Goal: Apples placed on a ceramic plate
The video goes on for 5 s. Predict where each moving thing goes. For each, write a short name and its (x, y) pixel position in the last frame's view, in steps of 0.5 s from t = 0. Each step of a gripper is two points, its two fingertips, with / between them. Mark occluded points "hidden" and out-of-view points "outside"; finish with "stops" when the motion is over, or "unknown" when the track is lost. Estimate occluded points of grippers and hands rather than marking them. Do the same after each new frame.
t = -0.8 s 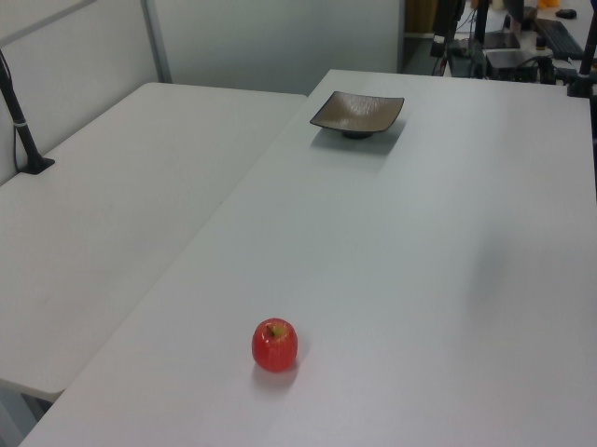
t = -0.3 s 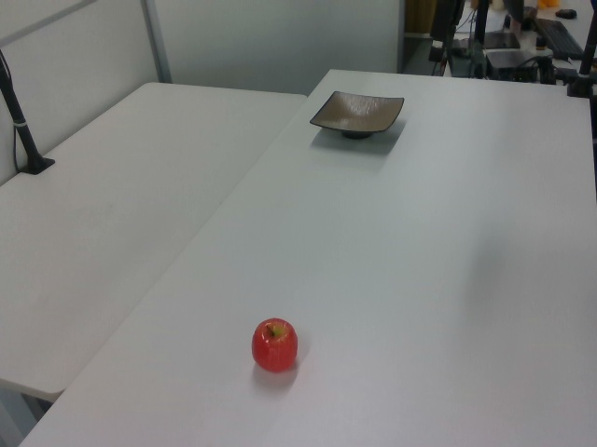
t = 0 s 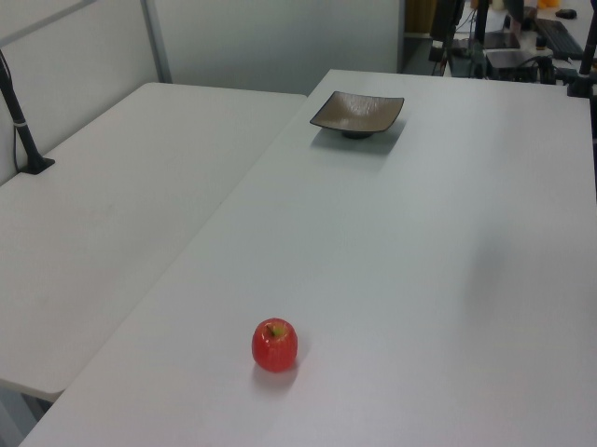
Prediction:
red apple: (274, 345) (274, 345) (274, 345) (274, 345) (274, 345) (274, 345) (274, 345) (273, 345) (271, 340) (267, 283) (277, 184)
gripper: (434, 54)/(423, 69) (430, 65)/(421, 81) (398, 107)/(391, 123) (322, 151)/(314, 171) (293, 211)/(284, 237) (263, 271)/(255, 305) (259, 301)/(254, 341) (266, 318)/(263, 358) (267, 333)/(266, 364) (257, 275)/(253, 301) (271, 173)/(260, 193)

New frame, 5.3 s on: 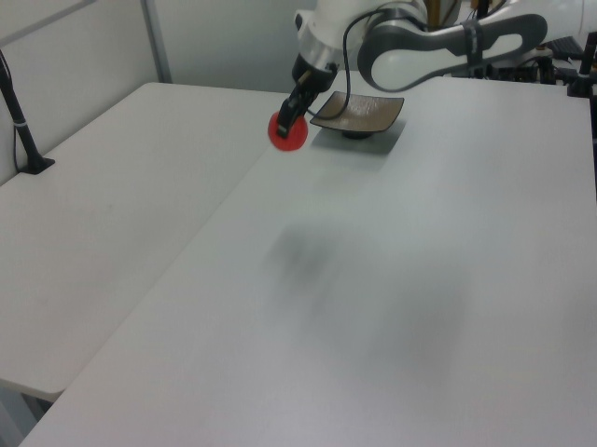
red apple: (287, 130) (316, 98) (338, 91) (355, 95) (358, 102) (354, 110) stops
gripper: (287, 128)/(273, 145) (319, 91)/(302, 104) (343, 84)/(326, 97) (358, 89)/(341, 100) (363, 96)/(346, 107) (357, 103)/(339, 111) (361, 107)/(336, 116) (361, 71)/(335, 79) (376, 24)/(347, 32) outside/(405, 5) (487, 28)/(465, 42)

